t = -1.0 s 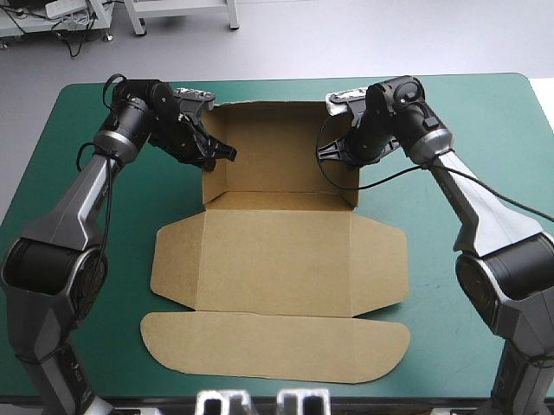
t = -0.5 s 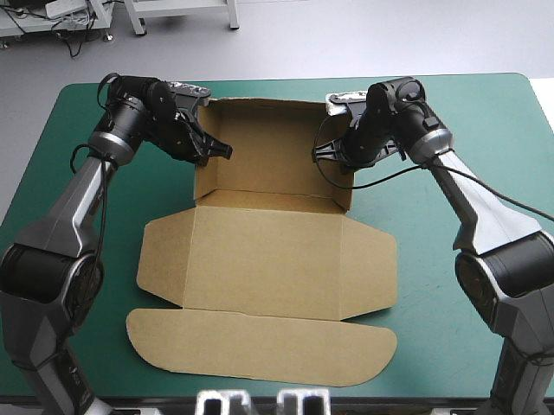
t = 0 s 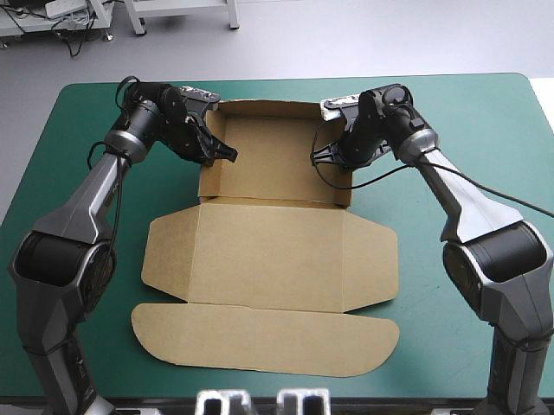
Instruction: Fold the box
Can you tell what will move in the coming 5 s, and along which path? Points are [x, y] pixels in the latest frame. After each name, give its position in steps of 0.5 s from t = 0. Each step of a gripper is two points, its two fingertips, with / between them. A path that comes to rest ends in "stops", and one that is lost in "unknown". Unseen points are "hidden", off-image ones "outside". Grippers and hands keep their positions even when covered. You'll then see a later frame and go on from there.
brown cardboard box: [270, 244] [273, 227] [276, 219] [277, 219] [279, 219] [279, 219] [279, 219] [310, 229] [393, 186] [451, 230] [448, 243]
left gripper: [204, 161]/[212, 159] [211, 153]/[219, 152] [215, 155]/[225, 155] [210, 142]/[225, 141] [205, 129]/[224, 126] [190, 115]/[210, 111] [163, 107]/[187, 108] [142, 167]/[160, 171] [132, 220]/[145, 223] [120, 247]/[131, 250] [119, 247]/[131, 250]
right gripper: [341, 163]/[349, 165] [334, 159]/[342, 159] [327, 149]/[338, 149] [326, 135]/[341, 138] [325, 122]/[344, 127] [331, 120]/[352, 125] [330, 132]/[348, 138] [347, 139]/[356, 140] [463, 105]/[471, 106] [538, 166]/[547, 168] [529, 186]/[538, 189]

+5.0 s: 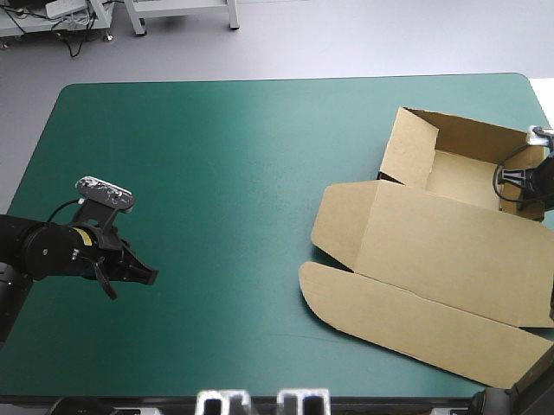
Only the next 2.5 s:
left gripper: [119, 247]/[131, 250] [119, 247]/[131, 250] [127, 271]/[139, 275] [134, 300]/[146, 304] [133, 321]/[147, 324] [132, 324]/[146, 327]
right gripper: [529, 187]/[538, 189] [525, 176]/[545, 180] [525, 185]/[546, 191] [502, 223]/[524, 228] [473, 283]/[495, 289] [471, 302]/[491, 307]

